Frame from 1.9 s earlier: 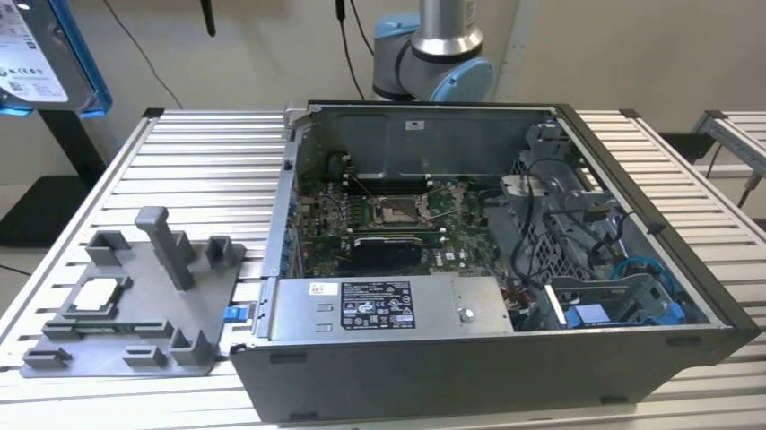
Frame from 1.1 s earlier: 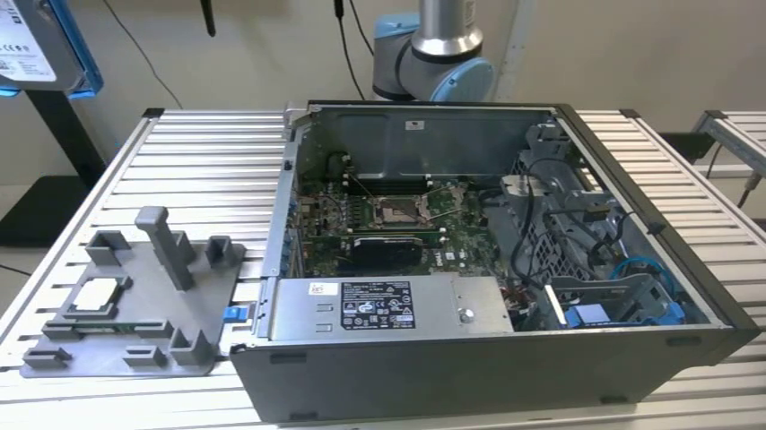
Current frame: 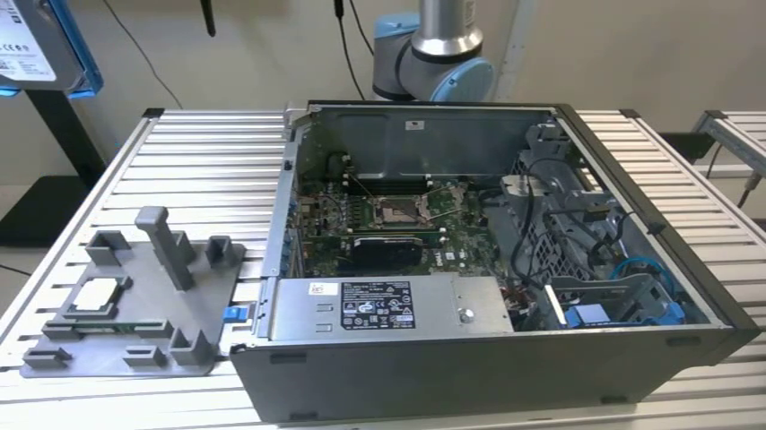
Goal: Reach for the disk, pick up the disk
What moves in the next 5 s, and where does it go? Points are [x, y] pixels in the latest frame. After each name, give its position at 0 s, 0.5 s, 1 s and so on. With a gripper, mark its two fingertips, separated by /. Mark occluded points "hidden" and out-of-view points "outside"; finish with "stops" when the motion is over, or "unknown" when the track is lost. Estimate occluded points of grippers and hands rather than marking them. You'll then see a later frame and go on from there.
hard disk in blue caddy: [14, 23] [22, 22] [30, 22] [38, 21] [44, 21] [49, 21] [55, 21] [62, 21] [69, 21] [75, 21] [77, 21]

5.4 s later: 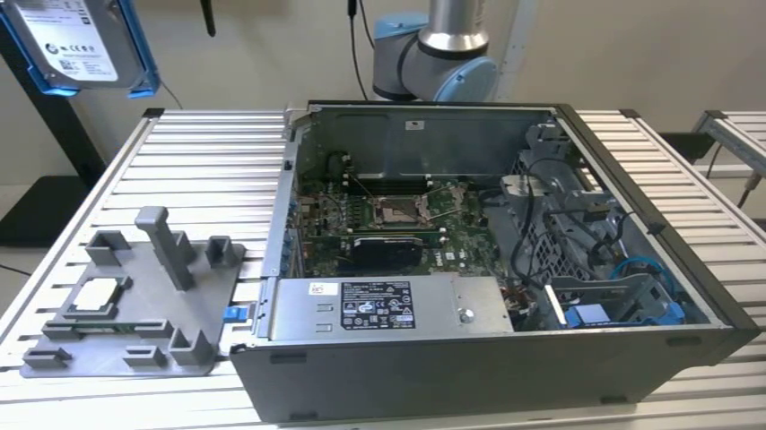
hard disk in blue caddy: [78, 21] [85, 21] [93, 21] [101, 21] [110, 21] [119, 21] [129, 21] [138, 21] [150, 22] [163, 23] [176, 24]

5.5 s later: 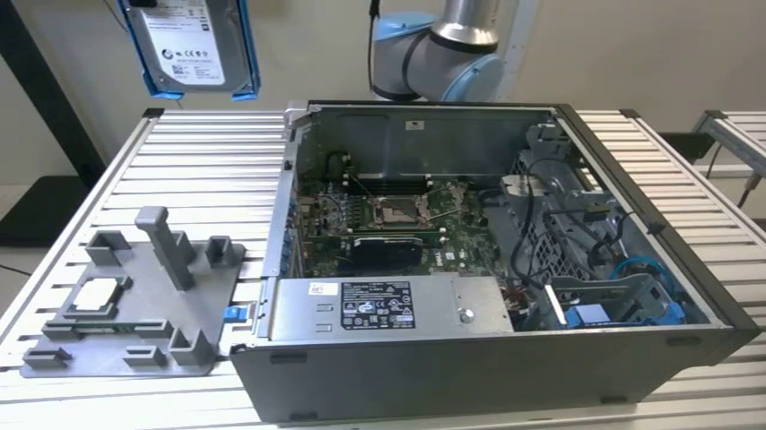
hard disk in blue caddy: [189, 25] [213, 30] [236, 36] [260, 41] [280, 44] [300, 47] [320, 50] [342, 54] [359, 55] [375, 57] [391, 58]
gripper: outside [179, 4]/[179, 4] [207, 11]/[207, 11] [233, 17]/[233, 17] [258, 22]/[258, 22] [280, 27]/[280, 27] [300, 31]/[300, 31] [319, 35]/[319, 35] [337, 38]/[337, 38] [352, 40]/[352, 40] [370, 42]/[370, 42]

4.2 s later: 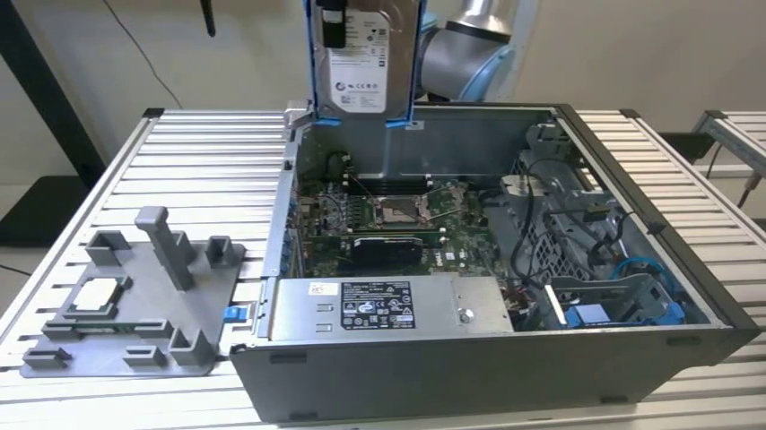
hard disk in blue caddy: [365, 56] [381, 58] [397, 59] [418, 59] [436, 59] [453, 59] [469, 59] [485, 59] [498, 59] [511, 59] [524, 59]
gripper: [342, 39]/[342, 39] [359, 41]/[359, 41] [377, 42]/[377, 42] [397, 42]/[397, 42] [417, 43]/[417, 43] [436, 43]/[436, 43] [452, 43]/[452, 43] [467, 43]/[467, 43] [479, 43]/[479, 43] [493, 44]/[493, 44] [506, 44]/[506, 44]

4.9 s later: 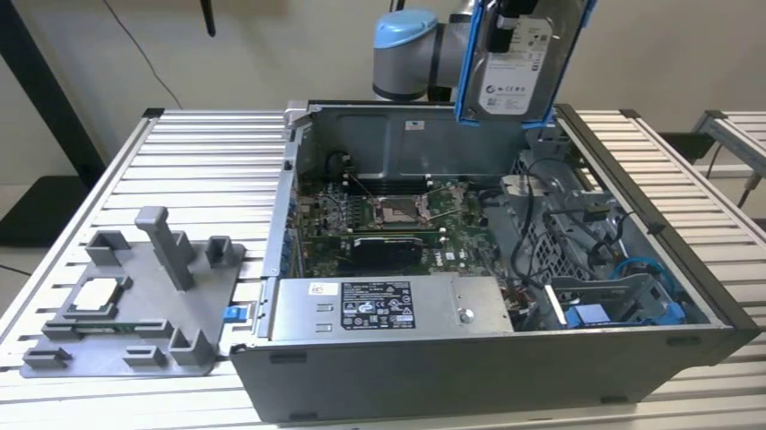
hard disk in blue caddy: [522, 59] [535, 59] [546, 59] [556, 59] [557, 59] [557, 59] [559, 59] [563, 60] [567, 63] [571, 65] [576, 68]
gripper: [503, 44]/[503, 44] [517, 44]/[517, 44] [530, 44]/[530, 44] [538, 44]/[538, 44] [538, 44]/[538, 44] [538, 44]/[538, 44] [540, 45]/[540, 45] [543, 47]/[543, 47] [548, 51]/[548, 51] [552, 55]/[552, 55] [556, 59]/[556, 59]

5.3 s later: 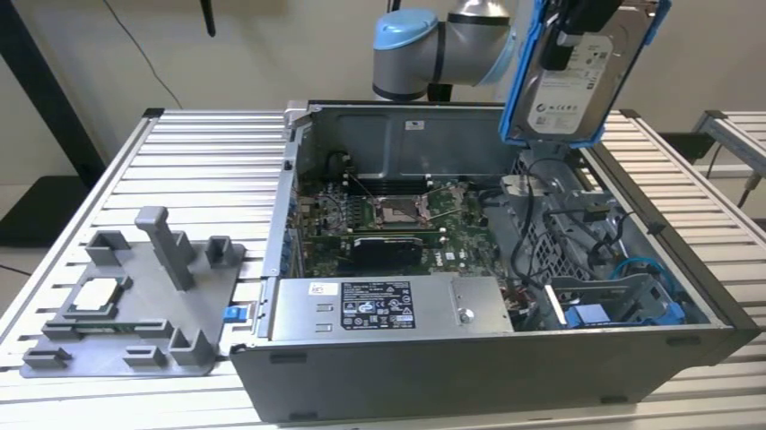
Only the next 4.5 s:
hard disk in blue caddy: [578, 69] [583, 73] [589, 76] [596, 82] [606, 91] [617, 101] [632, 113] [644, 123] [653, 131] [659, 139]
gripper: [558, 61]/[558, 61] [562, 64]/[562, 64] [566, 68]/[566, 68] [571, 74]/[571, 74] [580, 84]/[580, 84] [591, 96]/[591, 96] [604, 109]/[604, 109] [615, 121]/[615, 121] [623, 130]/[623, 130] [627, 136]/[627, 136]

